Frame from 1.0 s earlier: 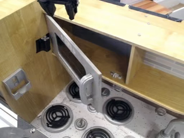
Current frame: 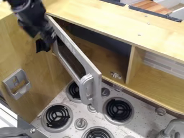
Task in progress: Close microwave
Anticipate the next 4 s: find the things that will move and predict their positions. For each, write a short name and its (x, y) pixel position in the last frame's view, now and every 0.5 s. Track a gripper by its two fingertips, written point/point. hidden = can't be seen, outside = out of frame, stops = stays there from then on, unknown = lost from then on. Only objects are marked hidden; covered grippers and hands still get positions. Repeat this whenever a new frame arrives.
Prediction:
gray microwave door: (76, 63) (76, 63) (76, 63) (77, 63) (82, 60) (88, 55) (89, 53) (90, 52) (90, 51)
black robot gripper: (33, 37)/(48, 48) (38, 59)/(53, 70) (49, 66)/(66, 75) (66, 67)/(81, 77) (80, 62)/(97, 71) (94, 58)/(112, 65) (101, 56)/(119, 62) (106, 53)/(124, 59) (109, 52)/(127, 57)

